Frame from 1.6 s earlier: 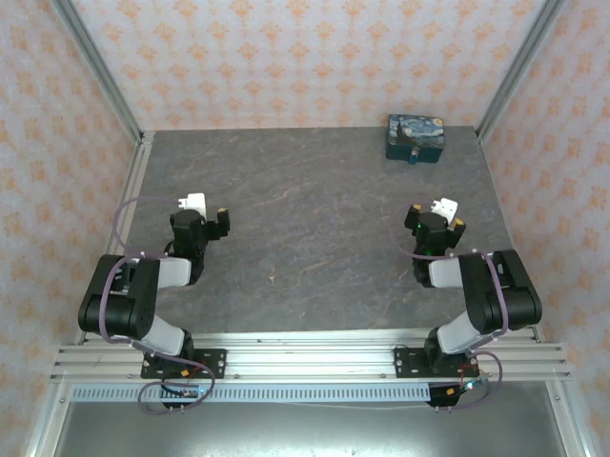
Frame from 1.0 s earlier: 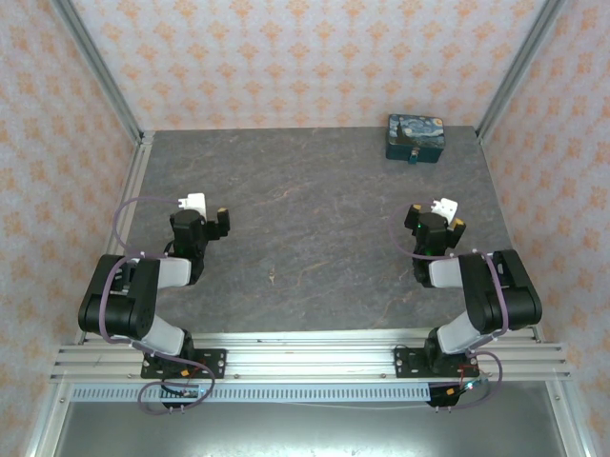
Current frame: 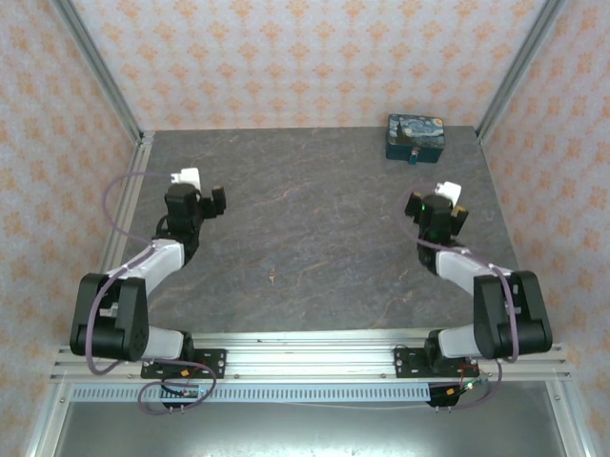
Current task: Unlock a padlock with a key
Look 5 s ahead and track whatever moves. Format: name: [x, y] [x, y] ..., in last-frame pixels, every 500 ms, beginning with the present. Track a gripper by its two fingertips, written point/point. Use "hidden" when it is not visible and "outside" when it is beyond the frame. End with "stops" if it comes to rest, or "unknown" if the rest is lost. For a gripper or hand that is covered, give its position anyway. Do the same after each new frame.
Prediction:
Starry Night tin box: [415, 139] [415, 139] [415, 139] [414, 139] [409, 139] [384, 143] [356, 163] [328, 183] [313, 189] [308, 186] [303, 183]
small blue padlock: [413, 159] [413, 159] [413, 159] [413, 159] [409, 159] [394, 162] [366, 184] [337, 206] [320, 212] [312, 208] [304, 205]
robot's left gripper: [186, 189]/[219, 188] [241, 158]/[267, 151] [330, 155]/[353, 150] [344, 160]/[363, 151] [344, 160]/[363, 151] [340, 171]/[360, 162] [312, 166]/[333, 156] [287, 188]/[306, 179] [276, 168]/[296, 161] [290, 190]/[305, 183] [266, 175]/[283, 168]
robot's right gripper: [415, 200]/[450, 203] [414, 122]/[450, 127] [429, 132]/[458, 146] [425, 132]/[445, 153] [412, 138]/[427, 152] [393, 141]/[402, 148] [359, 165]/[368, 172] [322, 192]/[332, 201] [335, 176]/[359, 186] [329, 180]/[347, 185] [301, 177]/[320, 182]

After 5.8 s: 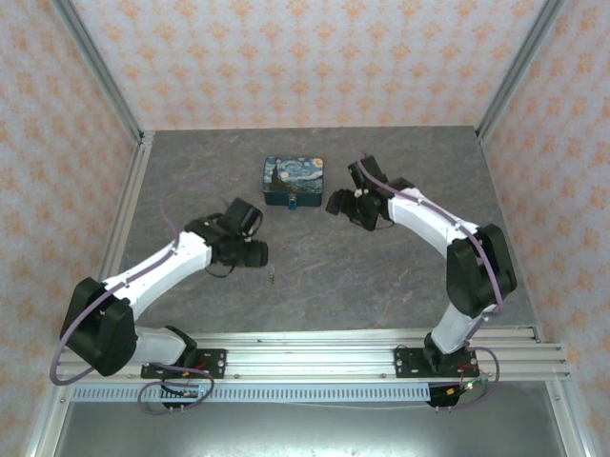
small silver keys on a ring: [272, 276] hidden hidden hidden hidden hidden [289, 261] [294, 255] [299, 250] [301, 248] [306, 238]
robot's left gripper: [246, 255]/[264, 257] [264, 269]/[276, 272] [268, 271]/[280, 273] [274, 270]/[276, 271] [279, 269]/[279, 269] [283, 264]/[283, 264] [291, 257]/[291, 257] [296, 249]/[296, 250] [302, 247]/[302, 247] [302, 249]/[302, 249] [289, 243]/[305, 258]
robot's right gripper: [327, 214]/[351, 220] [330, 236]/[353, 242] [330, 238]/[353, 244] [329, 237]/[352, 243] [327, 241]/[348, 249] [321, 239]/[338, 248] [317, 231]/[329, 237] [304, 238]/[311, 242] [298, 240]/[304, 245] [298, 241]/[299, 241] [304, 229]/[304, 229]

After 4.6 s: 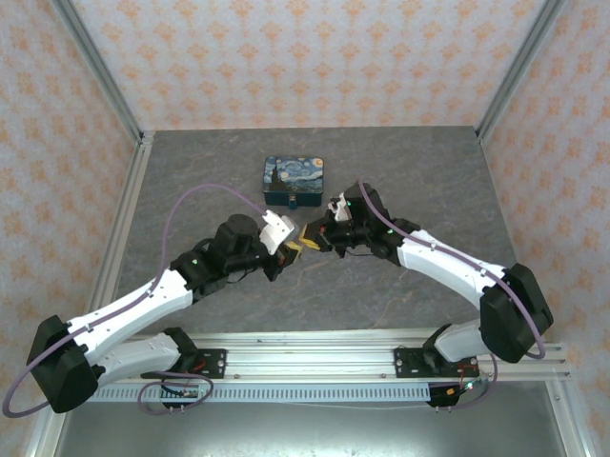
Starry Night tin box: [294, 181] [294, 181] [294, 181] [294, 181] [294, 181] [294, 181] [294, 181] [294, 181] [295, 183] [299, 186] [302, 190]
small blue padlock: [293, 204] [293, 204] [293, 204] [293, 204] [293, 204] [293, 204] [293, 204] [293, 204] [295, 206] [298, 209] [302, 213]
small silver keys on a ring: [301, 248] [307, 233] [309, 219] [302, 220] [298, 219] [296, 221] [294, 225] [293, 228] hidden hidden hidden
robot's left gripper: [301, 249]/[301, 249] [285, 243]/[304, 255] [265, 241]/[289, 249] [284, 227]/[295, 230] [296, 222]/[300, 225] [297, 222]/[299, 224] [297, 222]/[299, 224] [295, 224]/[295, 224] [271, 218]/[271, 218] [243, 169]/[243, 169] [269, 176]/[269, 176]
robot's right gripper: [299, 241]/[299, 242] [305, 220]/[305, 220] [304, 205]/[304, 205] [297, 212]/[298, 212] [295, 213]/[295, 213] [293, 209]/[294, 209] [292, 210]/[292, 210] [291, 211]/[291, 210] [310, 177]/[327, 175] [315, 168]/[333, 172] [314, 178]/[324, 180]

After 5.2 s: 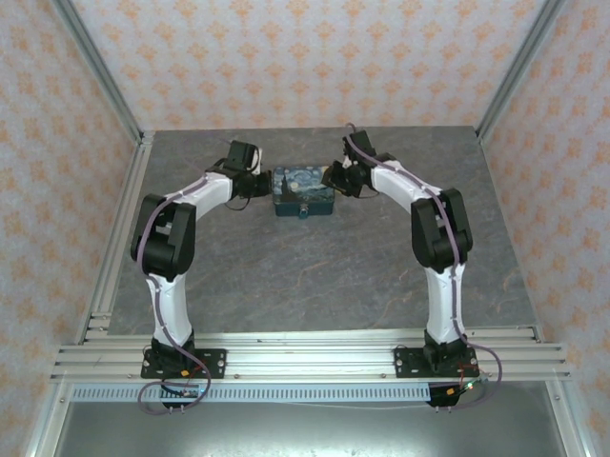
Starry Night tin box: [303, 191] [307, 212] [308, 216] [308, 215] [308, 213] [307, 209] [306, 204] [307, 202] [305, 204] [301, 208] [301, 211]
small blue padlock: [303, 214] [308, 236] hidden hidden hidden hidden hidden hidden hidden [298, 229] [301, 231]
small silver keys on a ring: hidden hidden hidden hidden [250, 255] [252, 257] [254, 259] [257, 259] [266, 260] [278, 261] [284, 254]
robot's left gripper: [273, 185]/[273, 185] [272, 205]/[272, 205] [252, 224]/[252, 224] [249, 242]/[249, 242] [250, 249]/[250, 249] [251, 253]/[251, 253] [253, 251]/[253, 251] [255, 253]/[255, 253] [265, 258]/[266, 258] [278, 254]/[278, 254] [283, 247]/[284, 247]
robot's right gripper: [320, 186]/[329, 188] [322, 214]/[338, 217] [314, 247]/[329, 246] [297, 244]/[309, 242] [297, 241]/[309, 240] [296, 235]/[306, 234] [295, 232]/[307, 231] [300, 229]/[305, 229] [295, 228]/[299, 228] [295, 228]/[299, 228] [296, 234]/[299, 234]

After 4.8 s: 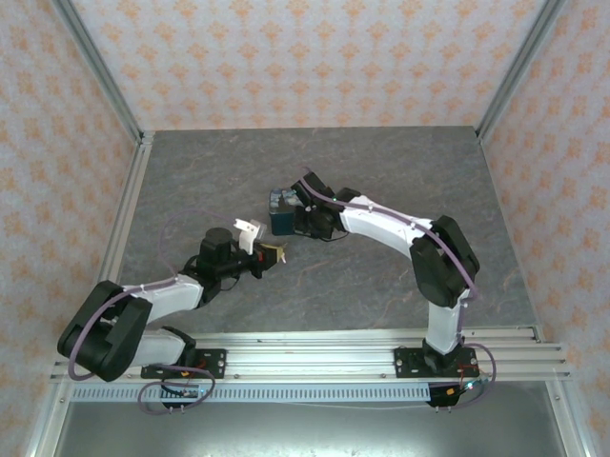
small silver keys on a ring: [284, 255] [284, 253] [290, 248] [291, 244] [294, 244] stops
robot's left gripper: [283, 250]/[283, 250] [284, 249]/[284, 249] [289, 246]/[289, 247] [290, 240]/[290, 240] [293, 239]/[293, 239] [295, 241]/[295, 241] [291, 243]/[291, 243] stops

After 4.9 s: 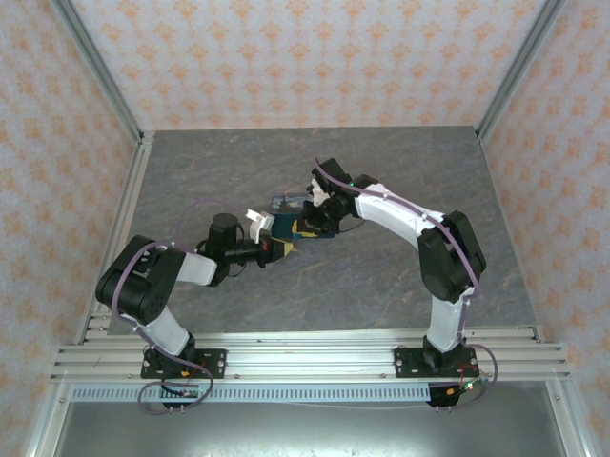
robot's left gripper: [293, 246]/[293, 246] [293, 246]/[293, 246] [293, 242]/[293, 242] [293, 242]/[293, 242] [296, 243]/[297, 243] [289, 232]/[296, 237] [279, 239]/[286, 243] [288, 244]/[293, 246] [293, 245]/[296, 247] stops

